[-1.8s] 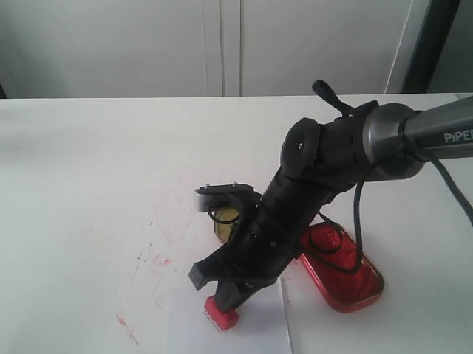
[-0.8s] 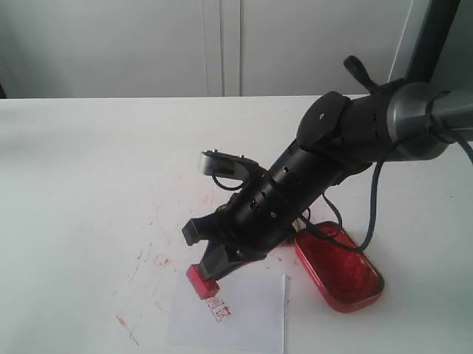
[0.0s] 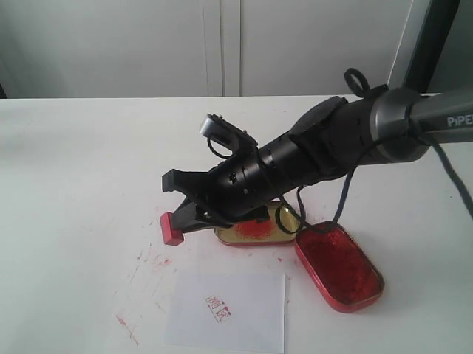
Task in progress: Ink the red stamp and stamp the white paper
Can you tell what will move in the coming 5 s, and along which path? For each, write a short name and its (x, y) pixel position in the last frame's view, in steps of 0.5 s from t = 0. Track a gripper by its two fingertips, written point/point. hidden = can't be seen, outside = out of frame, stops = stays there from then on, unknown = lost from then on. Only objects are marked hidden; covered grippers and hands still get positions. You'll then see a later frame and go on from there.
red stamp: (180, 226) (179, 239) (184, 241) (188, 242) (195, 243) stops
robot's right gripper: (170, 225)/(177, 227) (169, 238)/(175, 241) (170, 239)/(182, 243) (169, 233)/(190, 241) (185, 210)/(206, 216) (184, 210)/(204, 215) (184, 189)/(191, 190) (235, 185)/(236, 185) (318, 169)/(318, 169) (407, 165)/(407, 165) (445, 176)/(445, 176)

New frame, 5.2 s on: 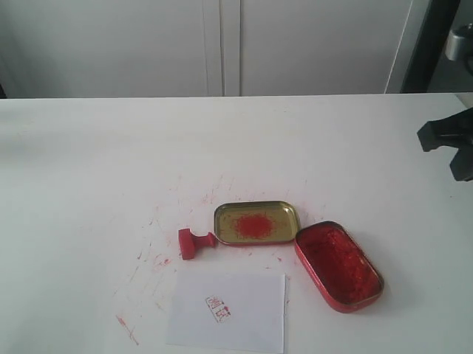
robot's right gripper: (458, 175)/(458, 175) outside outside outside outside outside outside outside outside outside outside

